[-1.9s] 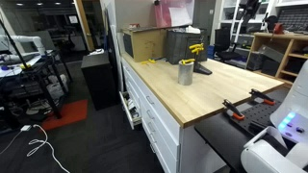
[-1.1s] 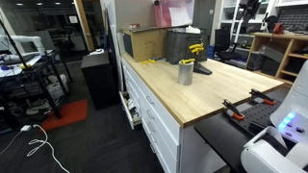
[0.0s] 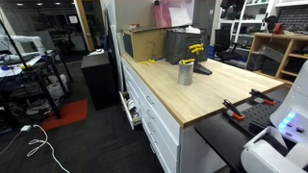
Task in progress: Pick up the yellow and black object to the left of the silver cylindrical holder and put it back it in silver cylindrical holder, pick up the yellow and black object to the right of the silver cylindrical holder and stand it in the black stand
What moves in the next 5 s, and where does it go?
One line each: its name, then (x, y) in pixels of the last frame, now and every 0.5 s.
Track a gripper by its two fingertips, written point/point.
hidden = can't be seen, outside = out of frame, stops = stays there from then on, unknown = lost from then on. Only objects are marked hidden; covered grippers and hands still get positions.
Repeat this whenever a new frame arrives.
gripper: (231, 20)/(223, 19) (221, 18)/(210, 18) (214, 19)/(200, 20) (209, 24)/(195, 26) (203, 34)/(188, 36) (196, 45)/(182, 46) (194, 55)/(181, 55) (192, 58)/(179, 58) (191, 62)/(180, 62) (185, 62)/(181, 62) (184, 61)/(182, 61)

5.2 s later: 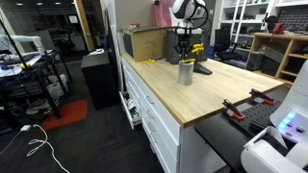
yellow and black T-handle hex key: (184, 68) (182, 59) (181, 50) (180, 42) (183, 51) (184, 57) (183, 61) (182, 63) stops
gripper: (184, 60)/(182, 60) (187, 46)/(185, 45) (184, 32)/(182, 31) (181, 35)/(179, 34) (185, 45)/(183, 44) (185, 50)/(183, 49) (183, 54)/(181, 53) (183, 57)/(181, 57) (184, 58)/(180, 57) (189, 55)/(177, 53) (191, 52)/(179, 50)

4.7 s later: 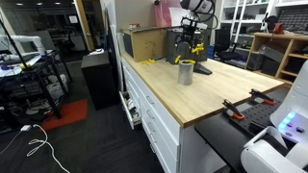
gripper: (189, 54)/(177, 51) (193, 52)/(181, 50) (194, 52)/(182, 51) (196, 54)/(184, 53) (195, 56)/(185, 56) (196, 58)/(186, 59) (194, 62)/(187, 63) (194, 62)/(190, 63) (194, 62)/(190, 62) (194, 48)/(193, 48) (194, 47)/(189, 48)

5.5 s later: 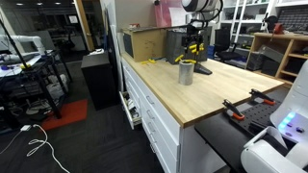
gripper: (197, 51)/(187, 53) (196, 54)/(186, 56) (196, 55)/(186, 58) (195, 58)/(187, 60) (192, 60)/(190, 61) (190, 59)/(190, 59) (192, 58)/(188, 59) (195, 57)/(185, 59) (195, 58)/(186, 61) (192, 61)/(189, 62) (191, 61)/(190, 61)

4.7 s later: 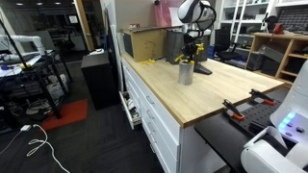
yellow and black T-handle hex key: (189, 67) (189, 66) (193, 55) (199, 45) (203, 44) (204, 52) (207, 55) (208, 53) (208, 51) (208, 54) (206, 56)
gripper: (191, 61)/(189, 61) (191, 60)/(190, 60) (194, 48)/(192, 48) (200, 37)/(198, 37) (205, 36)/(202, 36) (206, 44)/(204, 44) (209, 48)/(207, 48) (210, 45)/(208, 45) (210, 43)/(208, 43) (209, 46)/(207, 47) (208, 50)/(207, 50)

